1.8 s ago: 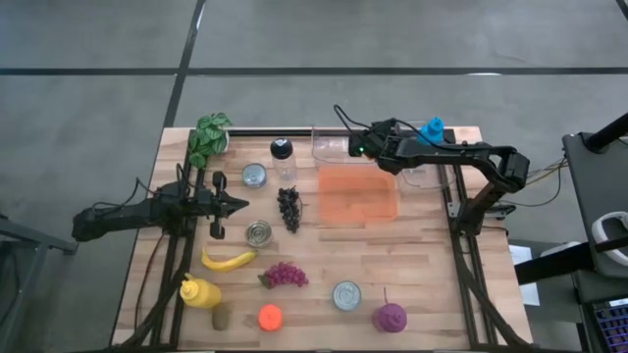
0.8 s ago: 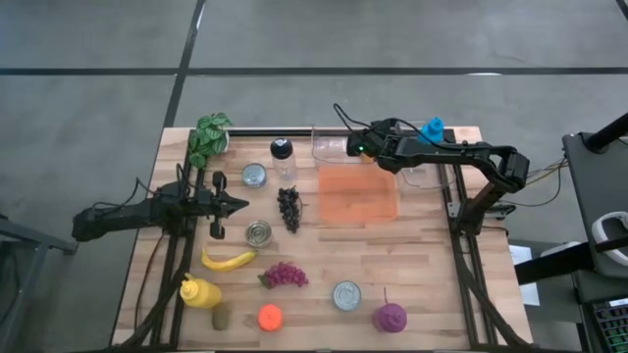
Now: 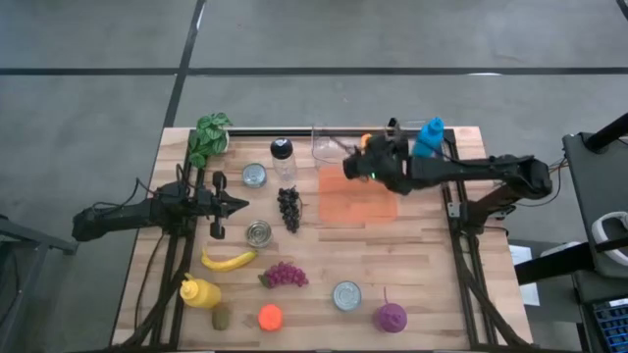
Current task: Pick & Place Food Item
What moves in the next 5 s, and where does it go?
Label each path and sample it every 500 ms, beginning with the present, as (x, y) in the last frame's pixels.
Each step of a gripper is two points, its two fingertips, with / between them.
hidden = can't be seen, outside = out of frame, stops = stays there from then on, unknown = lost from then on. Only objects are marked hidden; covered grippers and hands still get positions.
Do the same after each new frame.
robot's left gripper: (249, 204)/(249, 204) (248, 202)/(248, 203) (245, 199)/(245, 199) (252, 202)/(252, 202) (255, 209)/(255, 209) (258, 216)/(258, 217) stops
robot's right gripper: (355, 147)/(371, 140) (349, 188)/(358, 180) (350, 202)/(354, 198) (349, 209)/(349, 209) (350, 226)/(350, 226) (353, 239)/(353, 239) (353, 239)/(353, 239) (353, 239)/(353, 239) (350, 240)/(350, 240) (362, 254)/(362, 254) (388, 276)/(388, 276)

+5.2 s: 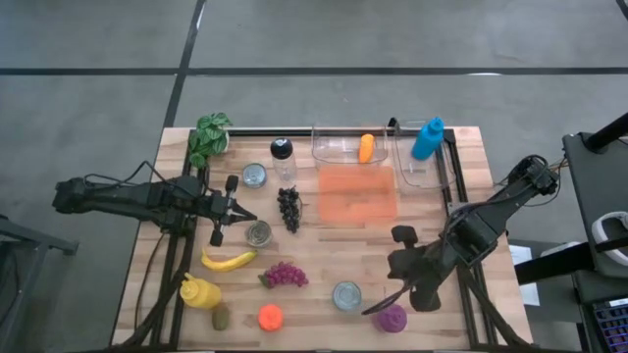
purple bottle: (390, 317) (390, 317) (390, 317) (390, 317) (390, 317) (390, 317) (390, 317) (390, 317) (390, 317) (389, 315) (387, 298)
robot's left gripper: (257, 218)/(257, 219) (253, 230)/(253, 231) stops
robot's right gripper: (390, 278)/(390, 278) (390, 277)/(390, 277) (390, 277)/(390, 277) (391, 280)/(389, 276) (403, 304)/(396, 290) (402, 323)/(393, 311) (402, 326)/(394, 317) (401, 323)/(395, 315) (400, 321)/(396, 317) (398, 319)/(395, 315) (400, 299)/(397, 295)

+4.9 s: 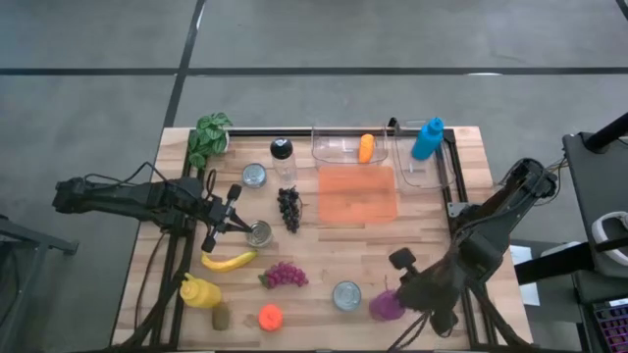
purple bottle: (389, 305) (379, 253) (380, 189) (400, 141) (409, 130) (409, 124) (410, 127) (409, 132) (405, 135) stops
robot's right gripper: (400, 305)/(397, 301) (395, 248)/(394, 243) (397, 180)/(398, 177) (413, 132)/(416, 130) (418, 115)/(422, 114) (413, 108)/(417, 107) (414, 111)/(418, 110) (411, 117)/(415, 116) (404, 122)/(408, 121) stops

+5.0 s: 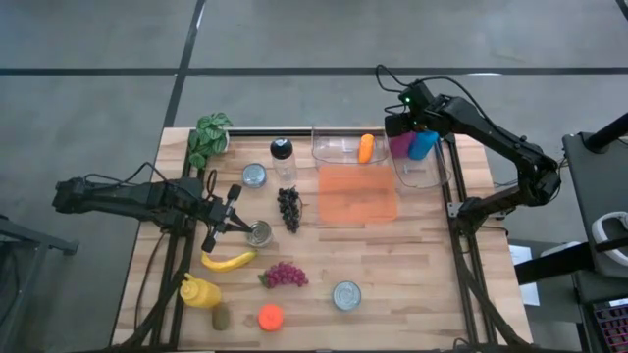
robot's right gripper: (403, 123)/(410, 122) (403, 121)/(414, 119) (393, 136)/(397, 134) (374, 195)/(374, 195) (367, 250)/(367, 250) (366, 278)/(366, 278) (359, 286)/(359, 286) stops

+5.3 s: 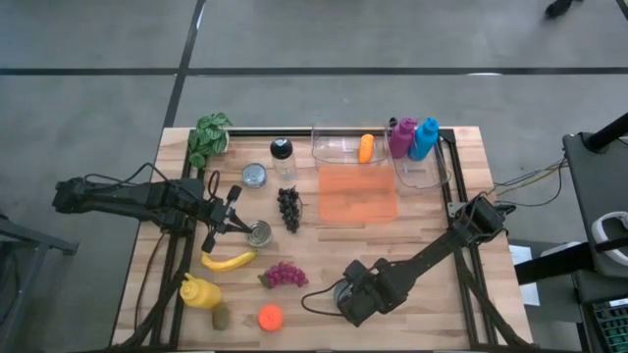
tin can with blue label: (346, 295) (347, 294) (347, 293) (347, 293) (348, 292) (350, 291) (351, 290) (356, 289) (359, 288) (361, 287) (364, 285)
robot's right gripper: (357, 288)/(357, 288) (360, 286)/(360, 286) (359, 285)/(359, 285) (359, 287)/(359, 287) (360, 287)/(360, 287) (361, 286)/(361, 286) (363, 285)/(363, 285) (366, 284)/(366, 284) (369, 284)/(369, 284) (373, 283)/(373, 283) (375, 281)/(375, 281)

